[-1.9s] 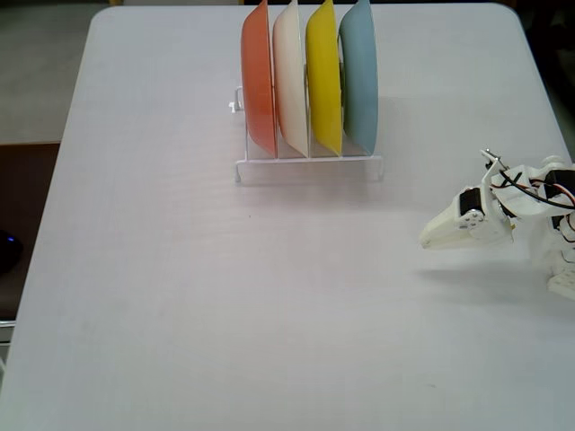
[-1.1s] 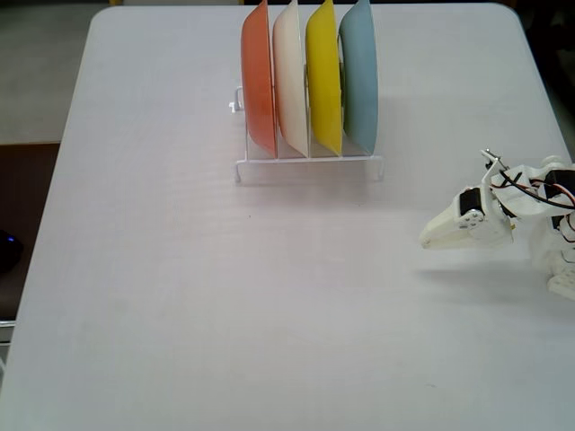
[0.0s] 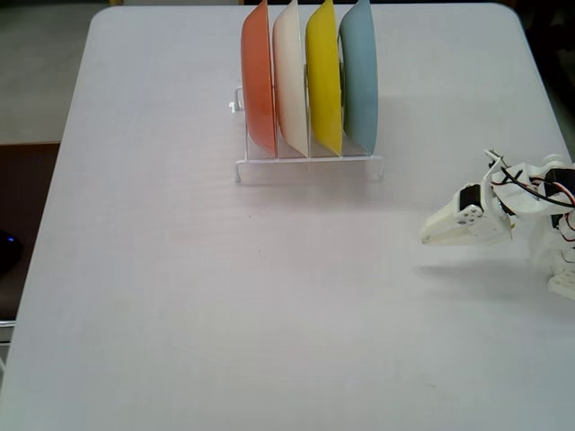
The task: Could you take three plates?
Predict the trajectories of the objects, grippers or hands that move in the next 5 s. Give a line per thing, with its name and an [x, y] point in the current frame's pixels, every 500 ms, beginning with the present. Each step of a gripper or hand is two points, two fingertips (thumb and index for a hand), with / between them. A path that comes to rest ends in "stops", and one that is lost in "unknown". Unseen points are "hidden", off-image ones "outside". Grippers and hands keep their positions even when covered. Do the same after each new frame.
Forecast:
blue plate: [358, 75] [358, 75] [358, 75] [358, 75] [358, 75] [367, 66] [376, 56] [391, 43] [408, 41] [388, 107] [347, 122]
gripper: [419, 230]/[418, 229] [409, 211]/[409, 211] [411, 112]/[411, 112] [407, 42]/[399, 30] [384, 53]/[363, 33] [365, 61]/[344, 45] [373, 32]/[372, 31] outside outside [431, 26]/[432, 25] [426, 16]/[427, 14]

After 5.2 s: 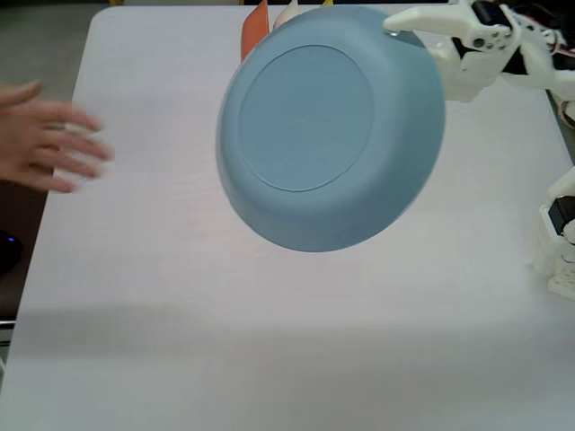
blue plate: [331, 127] [275, 134] [271, 129] hidden hidden hidden hidden hidden hidden hidden hidden
yellow plate: [324, 76] [324, 76] [324, 76] [324, 76] [324, 76] [324, 76] [324, 76] [327, 75] [337, 67] [361, 42] [380, 21]
human hand: [40, 86]/[101, 126] [168, 58]/[218, 112] [179, 84]/[220, 111] outside outside outside outside outside outside outside outside
gripper: [398, 16]/[398, 15] [337, 28]/[338, 27] [333, 22]/[334, 20] [324, 50]/outside [362, 40]/[362, 39] [367, 42]/[353, 21] [359, 58]/[334, 44] [344, 50]/[322, 42] [348, 27]/[347, 26] outside outside

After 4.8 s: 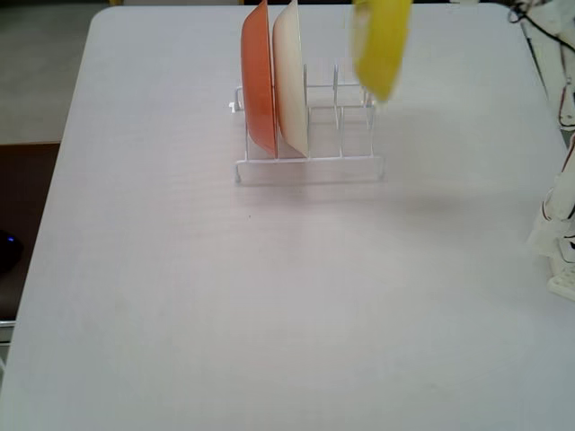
yellow plate: [382, 20] [377, 22] [342, 61] [308, 101] [283, 123] [275, 120] [190, 107] [85, 91] [2, 79] hidden hidden
human hand: outside outside outside outside [98, 260]/[143, 269] [201, 220]/[221, 232] outside outside outside outside outside
gripper: outside outside outside [383, 7]/[384, 6] [335, 29]/[336, 28] [336, 20]/[337, 19] [334, 10]/[336, 7] [319, 38]/outside [333, 56]/[331, 40] [345, 29]/[344, 28] [330, 24]/[315, 8]

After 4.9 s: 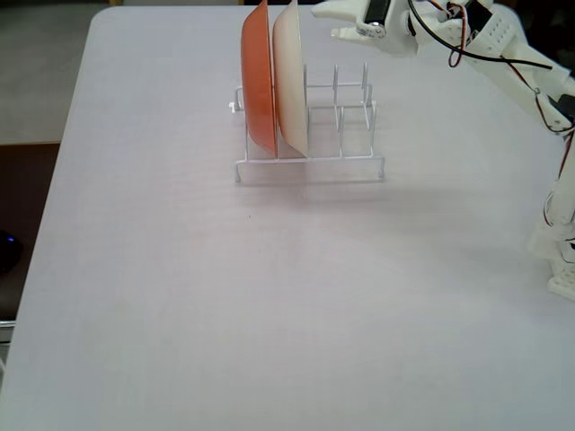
cream white plate: [290, 78] [290, 78] [293, 78] [297, 77] [318, 27] [323, 44] [323, 81] [306, 101] [287, 112] [280, 106] [269, 110]
human hand: outside outside outside outside outside outside outside outside [225, 224]/[255, 224] [230, 191]/[246, 210] [219, 193]/[236, 214]
gripper: [333, 25]/[320, 10] [315, 34]/[297, 17] [304, 34]/[296, 24] [309, 18]/[308, 17] outside outside outside [382, 1]/outside outside outside outside

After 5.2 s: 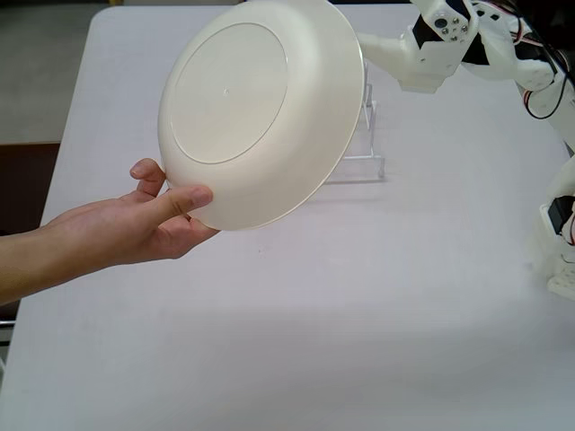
cream white plate: [261, 112] [18, 101] hidden hidden hidden hidden hidden hidden hidden hidden hidden
human hand: [211, 195]/[229, 215] [16, 167]/[16, 191] outside outside outside outside outside outside outside outside outside
gripper: [357, 6]/outside [380, 52]/[391, 26] [396, 126]/[396, 126] [413, 172]/[413, 172] [411, 199]/[410, 199] [406, 214]/[405, 214] [412, 226]/[412, 226] [419, 233]/[418, 233] stops

